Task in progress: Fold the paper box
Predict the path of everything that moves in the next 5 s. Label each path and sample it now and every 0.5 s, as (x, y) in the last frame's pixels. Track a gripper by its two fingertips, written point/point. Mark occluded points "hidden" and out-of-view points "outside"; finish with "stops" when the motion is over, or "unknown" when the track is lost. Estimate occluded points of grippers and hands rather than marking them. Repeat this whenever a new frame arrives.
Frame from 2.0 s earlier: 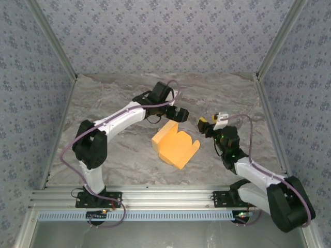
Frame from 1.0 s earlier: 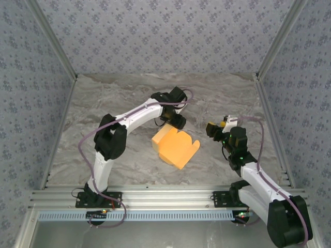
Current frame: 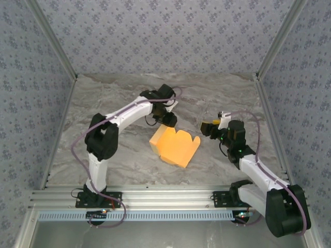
orange paper box: (174, 145) (168, 147) (161, 151) (156, 149) (153, 146) (158, 145) (164, 135) (168, 128) (170, 127) (170, 131) (168, 137)
robot's left gripper: (167, 123)/(173, 125) (165, 122)/(169, 126) (167, 127)/(168, 134) (167, 130)/(167, 137) (165, 129)/(166, 136) (163, 123)/(165, 130) (153, 111)/(158, 113) (151, 116)/(156, 114) (154, 116)/(158, 114) (140, 123)/(151, 118) (139, 138)/(148, 136)
robot's right gripper: (202, 122)/(213, 121) (191, 125)/(199, 119) (173, 142)/(174, 131) (169, 142)/(169, 134) (167, 140)/(168, 132) (173, 135)/(177, 124) (193, 114)/(205, 107) (187, 124)/(197, 122) (188, 125)/(188, 125) (183, 121)/(183, 121) (178, 126)/(178, 126)

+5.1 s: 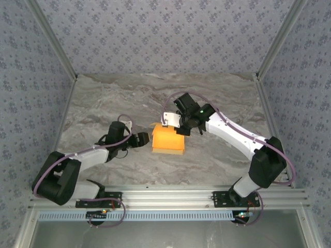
robot's left gripper: (139, 139)/(149, 137) (146, 138)/(156, 137) (141, 134)/(151, 134) (136, 133)/(147, 134) (143, 132)/(152, 133) (149, 132)/(154, 132) (151, 132)/(155, 132) (151, 140)/(155, 140) (144, 140)/(156, 141) (130, 134)/(146, 133) (139, 132)/(154, 131)
robot's right gripper: (176, 126)/(176, 126) (178, 124)/(178, 124) (176, 130)/(176, 122) (185, 119)/(194, 111) (180, 131)/(188, 125) (180, 126)/(183, 124) (177, 127)/(180, 126) (180, 137)/(183, 135) (183, 140)/(190, 136) (186, 122)/(196, 123) (180, 129)/(188, 131)

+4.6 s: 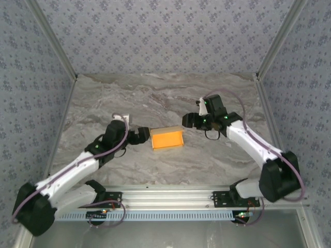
orange paper box: (167, 137) (168, 138) (168, 139) (169, 139) (170, 137) (169, 135) (167, 134) (167, 133) (171, 132) (174, 134) (174, 135)
robot's left gripper: (131, 132)/(147, 130) (140, 134)/(155, 133) (142, 143)/(156, 143) (149, 140)/(157, 140) (154, 138)/(158, 136) (154, 137)/(156, 136) (151, 137)/(153, 136) (150, 137)/(153, 135) (148, 124)/(160, 136) (155, 135)/(159, 152) (161, 132)/(164, 142)
robot's right gripper: (183, 122)/(193, 124) (180, 131)/(188, 132) (182, 141)/(190, 140) (184, 134)/(192, 135) (182, 133)/(189, 138) (182, 132)/(188, 137) (179, 132)/(185, 139) (175, 131)/(178, 136) (181, 128)/(184, 134) (183, 133)/(186, 139) (183, 133)/(185, 140)

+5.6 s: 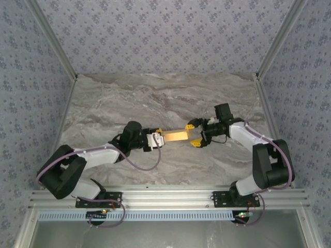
orange paper box: (173, 136) (172, 139) (171, 143) (170, 144) (170, 144) (170, 143) (170, 142) (169, 139) (170, 139) (171, 142) (171, 145)
robot's left gripper: (162, 134)/(163, 141) (161, 142)/(161, 150) (157, 144)/(158, 151) (157, 142)/(158, 150) (156, 141)/(157, 149) (157, 141)/(158, 149) (156, 139)/(158, 150) (156, 127)/(159, 145) (158, 130)/(161, 148) (158, 136)/(160, 150) (158, 135)/(161, 152)
robot's right gripper: (186, 128)/(191, 141) (195, 122)/(203, 129) (183, 139)/(190, 135) (182, 136)/(185, 134) (182, 134)/(185, 134) (186, 125)/(194, 129) (184, 126)/(193, 128) (183, 127)/(192, 129) (187, 125)/(196, 125) (188, 127)/(196, 127) (191, 129)/(200, 133)

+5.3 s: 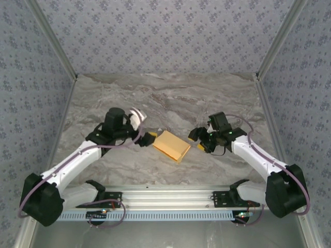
orange paper box: (171, 146) (170, 147) (168, 147) (166, 147) (164, 144) (163, 142) (161, 140) (161, 139) (161, 135) (171, 131) (180, 134)
robot's left gripper: (145, 122)/(156, 135) (140, 134)/(156, 135) (146, 139)/(158, 140) (152, 140)/(157, 139) (151, 139)/(155, 138) (150, 137)/(152, 136) (148, 136)/(150, 135) (148, 136)/(150, 135) (146, 134)/(150, 130) (136, 126)/(148, 134) (155, 131)/(162, 148)
robot's right gripper: (189, 138)/(197, 146) (187, 146)/(195, 151) (184, 146)/(192, 151) (188, 138)/(196, 142) (181, 142)/(189, 148) (176, 140)/(183, 147) (175, 138)/(182, 145) (169, 136)/(176, 143) (166, 132)/(169, 137) (176, 128)/(178, 135) (186, 132)/(187, 140)

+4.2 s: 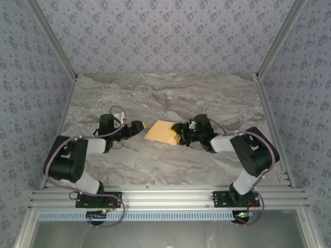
orange paper box: (162, 133) (176, 130) (182, 137) (182, 138) (182, 138) (178, 139) (170, 139) (166, 142) stops
robot's left gripper: (138, 130)/(145, 125) (147, 128)/(157, 144) (161, 130)/(166, 146) (166, 134)/(170, 145) (169, 137)/(171, 144) (164, 138)/(166, 145) (153, 142)/(155, 149) stops
robot's right gripper: (169, 130)/(171, 136) (183, 127)/(185, 134) (188, 133)/(190, 141) (189, 134)/(190, 142) (189, 134)/(190, 142) (190, 131)/(193, 143) (191, 120)/(197, 130) (190, 126)/(199, 122) (180, 134)/(188, 131) (178, 133)/(183, 135) (179, 135)/(184, 136)

